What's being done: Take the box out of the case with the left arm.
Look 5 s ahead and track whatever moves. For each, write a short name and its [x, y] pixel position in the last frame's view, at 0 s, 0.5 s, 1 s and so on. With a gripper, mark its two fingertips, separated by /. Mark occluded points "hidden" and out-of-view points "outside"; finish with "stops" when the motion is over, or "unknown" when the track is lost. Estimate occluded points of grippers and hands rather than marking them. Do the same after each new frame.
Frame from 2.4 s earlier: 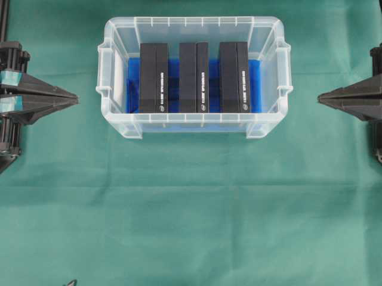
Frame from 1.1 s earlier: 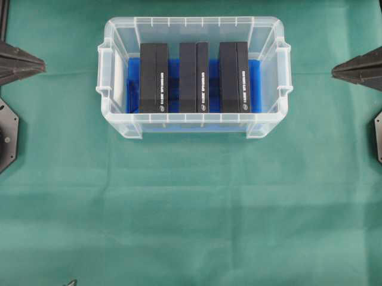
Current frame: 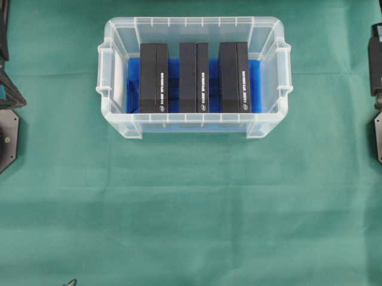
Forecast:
robot's left gripper: [20, 100]/[20, 101] [10, 101]/[10, 102] outside [6, 76]/[8, 76] outside/[5, 62] outside/[27, 66] outside/[28, 66] [12, 57]/[62, 60] [85, 53]/[135, 60] [151, 54]/[201, 61] [169, 55]/[218, 60]

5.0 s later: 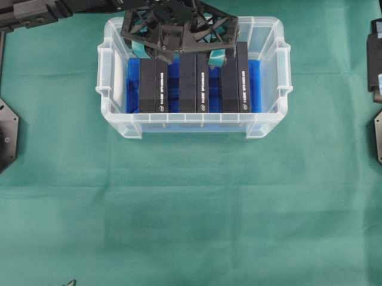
robot's left gripper: [169, 55]/[218, 60] [174, 55]/[223, 60] [173, 55]/[222, 60] [173, 55]/[222, 60] [171, 56]/[220, 61] [172, 67]/[218, 71] [177, 73]/[220, 75] [176, 76]/[218, 79] [175, 79]/[215, 81] [186, 79]/[211, 81] [183, 75]/[209, 76]

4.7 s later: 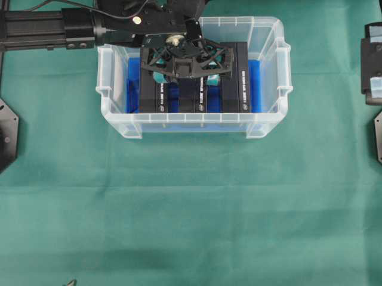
black RealSense camera box: [193, 81] [193, 75] [188, 60] [184, 55] [183, 54] [183, 53] [184, 91] [186, 139] [187, 186] [184, 197] [181, 199]
robot's left gripper: [186, 79]/[211, 80] [183, 71]/[210, 72] [175, 41]/[207, 42] [169, 35]/[202, 36] [168, 34]/[201, 34] [168, 32]/[201, 33] [169, 34]/[202, 34] [174, 91]/[208, 94] [169, 167]/[204, 169] [168, 191]/[203, 193] [162, 193]/[195, 195]

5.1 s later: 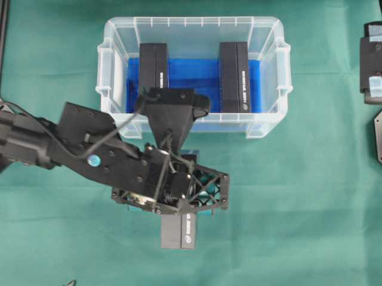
black RealSense camera box: [180, 199] [178, 197] [178, 194] [180, 189] [184, 184] stops
robot's left gripper: [165, 194]/[196, 196] [167, 193]/[194, 195] [168, 190]/[194, 192] [168, 187]/[194, 188] [166, 187]/[209, 190] [167, 187]/[209, 190] [159, 172]/[206, 175] [140, 172]/[187, 176] [71, 171]/[116, 179] [51, 159]/[95, 164] [37, 100]/[80, 104]

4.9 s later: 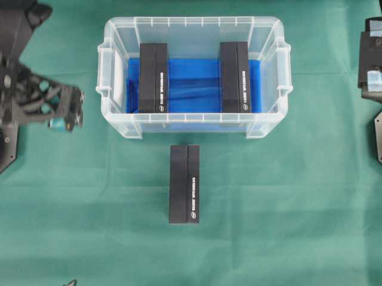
robot's left gripper: [38, 116]/[82, 120] [30, 65]/[74, 68] [33, 59]/[77, 63] [47, 57]/[91, 61] [125, 55]/[171, 62] [131, 62]/[176, 68] [129, 62]/[175, 68] [129, 62]/[175, 67] [129, 65]/[174, 70] [130, 73]/[171, 75] [137, 79]/[175, 81]

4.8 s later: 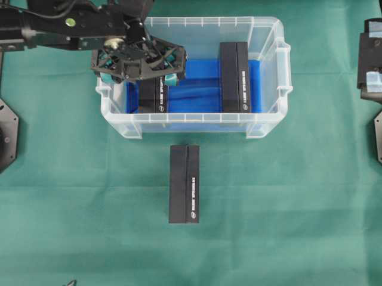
black RealSense camera box: [153, 82] [154, 82] [153, 82] [152, 82] [149, 75] [145, 66] [145, 60] [145, 60] [144, 61] [143, 80] [134, 133]
robot's left gripper: [134, 76]/[173, 78] [137, 80]/[175, 81] [142, 82]/[167, 82] [141, 83]/[166, 84] [135, 81]/[161, 82] [129, 58]/[158, 58] [125, 41]/[157, 41] [125, 43]/[157, 43] [125, 43]/[157, 43] [126, 48]/[158, 49] [110, 119]/[143, 119]

